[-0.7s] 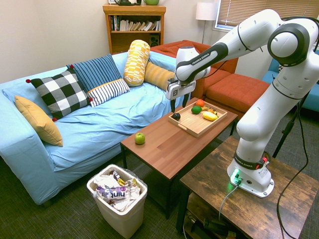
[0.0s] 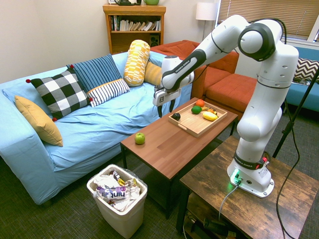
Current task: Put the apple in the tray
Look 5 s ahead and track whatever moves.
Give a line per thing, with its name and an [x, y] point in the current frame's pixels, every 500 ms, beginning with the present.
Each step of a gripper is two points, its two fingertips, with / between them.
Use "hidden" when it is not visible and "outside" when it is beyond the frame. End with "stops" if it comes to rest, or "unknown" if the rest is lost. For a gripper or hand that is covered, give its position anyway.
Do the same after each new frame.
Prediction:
green apple: [140, 139] [140, 139] [140, 139] [140, 139] [140, 139] [144, 132] [153, 118] [170, 108] [186, 106] [192, 113] [194, 118]
robot gripper: [160, 118]/[170, 112] [150, 124]/[160, 119] [139, 131]/[150, 126] [135, 138]/[146, 133] [136, 142]/[146, 136] [141, 136]/[150, 131] [149, 121]/[158, 117] [166, 111]/[175, 108] [183, 108]/[192, 106] [189, 115]/[197, 113] [190, 120]/[199, 119]

